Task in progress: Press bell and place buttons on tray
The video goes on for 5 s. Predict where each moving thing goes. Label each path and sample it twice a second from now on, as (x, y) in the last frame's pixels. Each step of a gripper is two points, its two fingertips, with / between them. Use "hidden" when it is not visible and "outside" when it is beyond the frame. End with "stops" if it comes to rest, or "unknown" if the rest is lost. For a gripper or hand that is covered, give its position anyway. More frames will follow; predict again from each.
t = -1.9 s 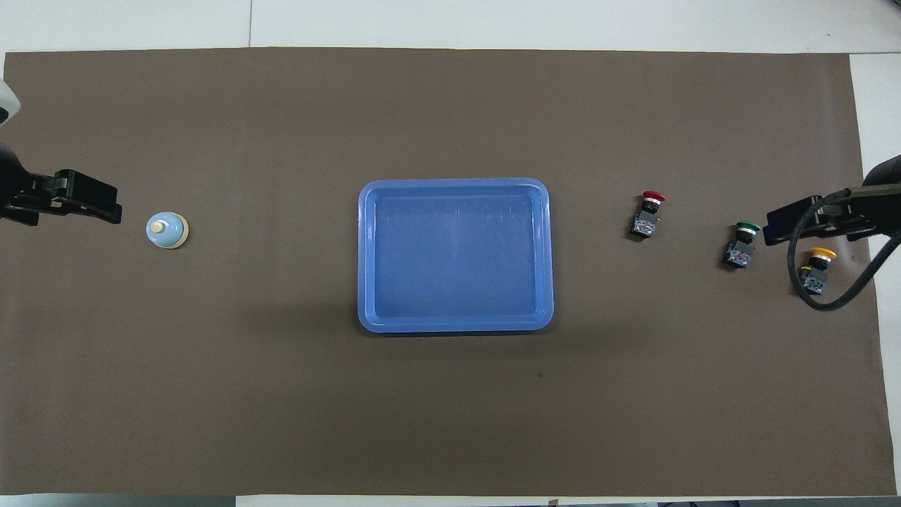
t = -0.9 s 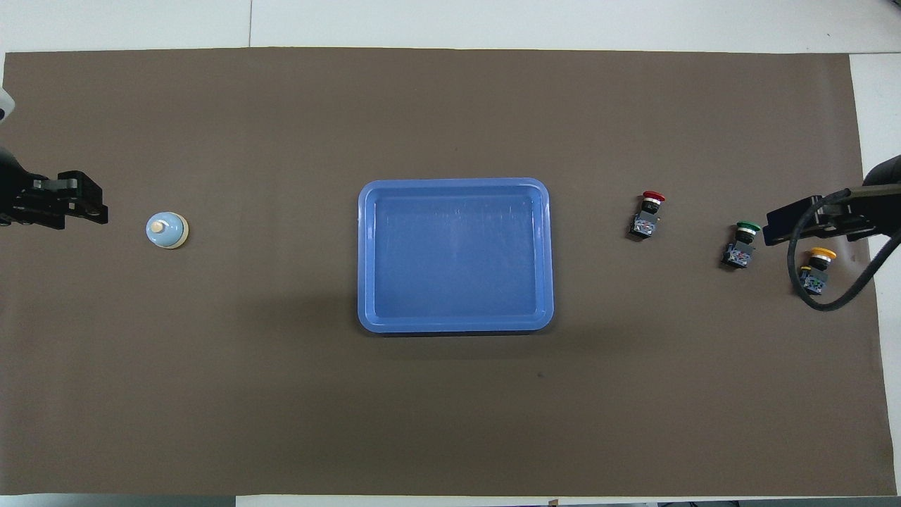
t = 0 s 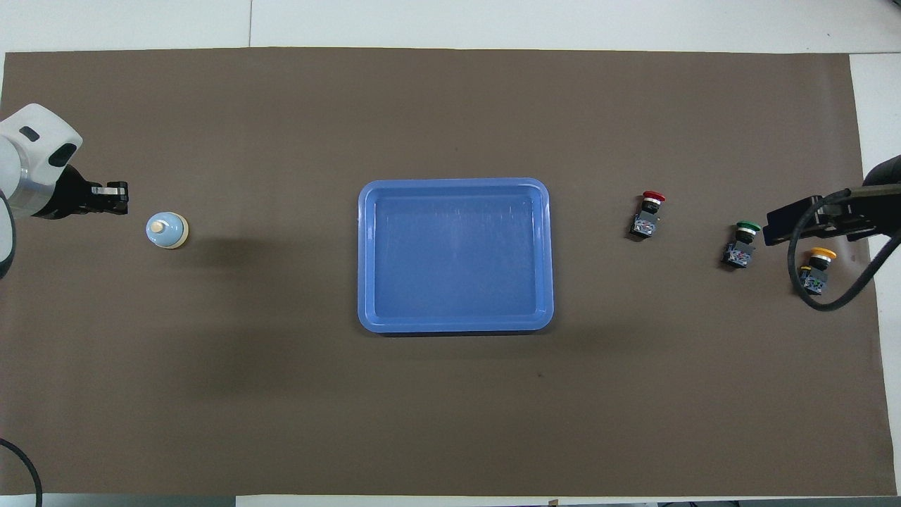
red push button: (648, 215) (648, 215) (648, 215) (648, 215) (648, 215) (648, 215) (648, 215) (648, 215) (646, 215) (615, 196) (540, 208)
robot's left gripper: (117, 206)/(116, 206) (134, 224)/(134, 224) (152, 229)/(151, 229) (146, 230)/(145, 230) (112, 217)/(82, 218) (107, 251)/(34, 254) (122, 254)/(50, 255) stops
robot's right gripper: (849, 231)/(771, 235) (850, 231)/(772, 235) (850, 231)/(772, 235) (850, 231)/(772, 235) (847, 231)/(769, 236) (764, 235)/(696, 230) (689, 231)/(637, 220) (675, 224)/(627, 213) (658, 219)/(636, 213) (648, 210)/(625, 204) (542, 230)/(518, 226)

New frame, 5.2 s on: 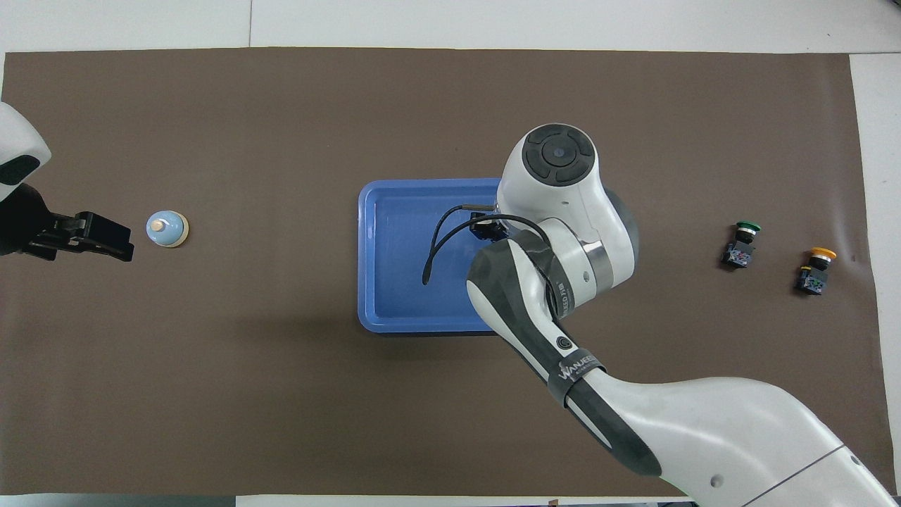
red push button: (493, 228) (504, 252) (505, 254) (505, 254) (505, 254) (505, 254) (505, 254) (505, 254) hidden hidden hidden
green push button: (742, 245) (742, 245) (742, 245) hidden (742, 245) (742, 245) (733, 238) (660, 224) (507, 235) hidden hidden
robot's right gripper: (520, 243)/(497, 240) (519, 256)/(496, 253) (573, 238)/(521, 223) (738, 212)/(679, 200) (788, 242)/(736, 228) (767, 256)/(720, 242) (746, 254)/(725, 248) (693, 216)/(669, 212) (518, 249)/(494, 247) (470, 264)/(448, 263) (473, 273)/(443, 269)

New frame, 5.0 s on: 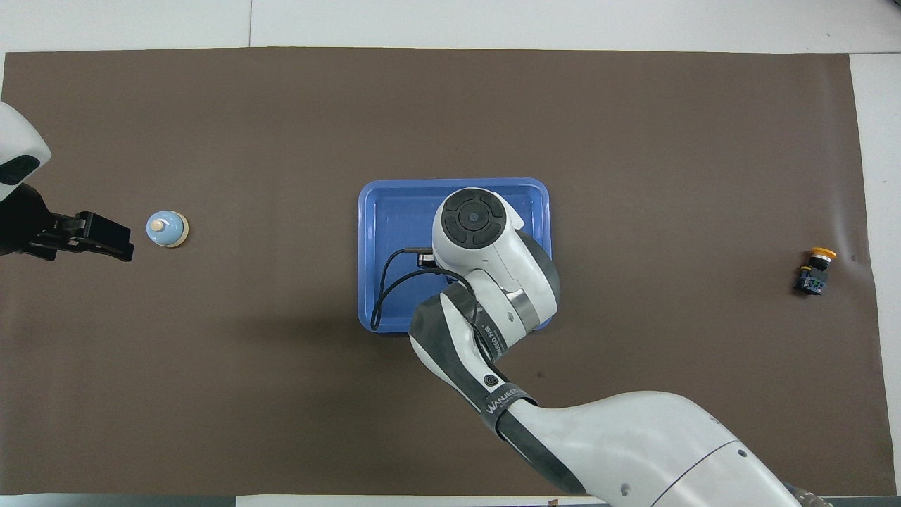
yellow push button: (816, 272) (816, 272) (816, 272) (816, 272) (816, 272) (815, 271) (809, 270) (748, 239) hidden hidden hidden
robot's right gripper: (472, 272)/(443, 269) (549, 242)/(496, 228) (760, 206)/(699, 194) (858, 239)/(800, 229) (855, 269)/(802, 254) (839, 277)/(796, 263) (815, 270)/(793, 264) (733, 224)/(707, 218) (525, 260)/(500, 256) (434, 274)/(412, 272) (427, 277)/(406, 275)

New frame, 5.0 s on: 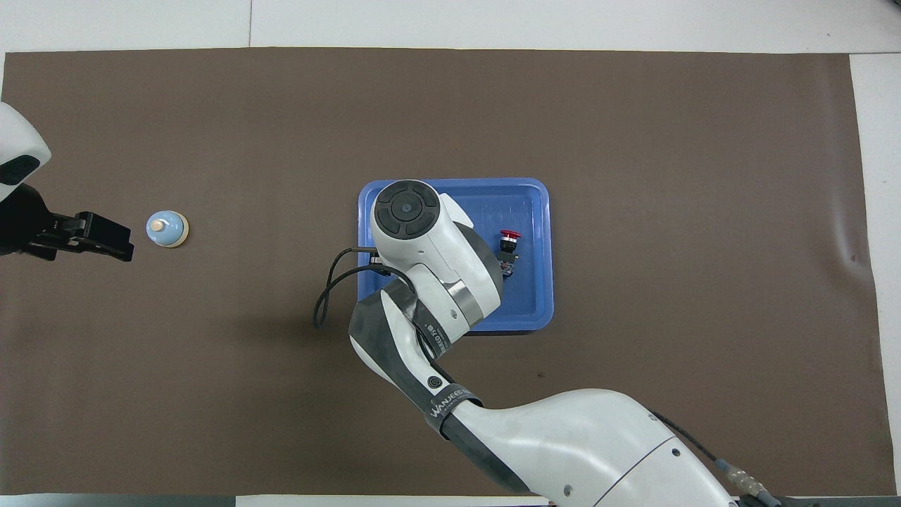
robot's left gripper: (123, 254)/(51, 254) (123, 254)/(51, 254) (122, 254)/(50, 254) (93, 237)/(64, 238) (110, 231)/(109, 231) (126, 218)/(126, 218) (143, 227)/(142, 227) (151, 226)/(150, 226) (146, 221)/(146, 222) (117, 208)/(117, 208) (81, 233)/(80, 233)
robot's right gripper: (427, 277)/(406, 275) (441, 281)/(392, 272) (541, 231)/(483, 215) (719, 188)/(651, 182) (827, 198)/(754, 200) (874, 229)/(794, 232) stops

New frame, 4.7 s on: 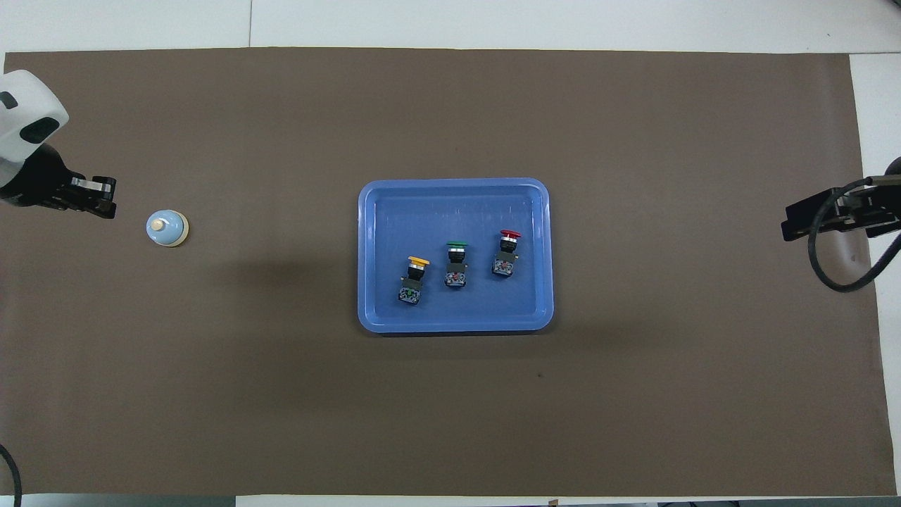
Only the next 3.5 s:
robot's left gripper: (99, 215)/(99, 215) (89, 238)/(74, 238) (104, 251)/(33, 251) (101, 266)/(27, 266) (98, 265)/(23, 265) (100, 264)/(25, 263) (105, 255)/(31, 255) (105, 233)/(31, 234)

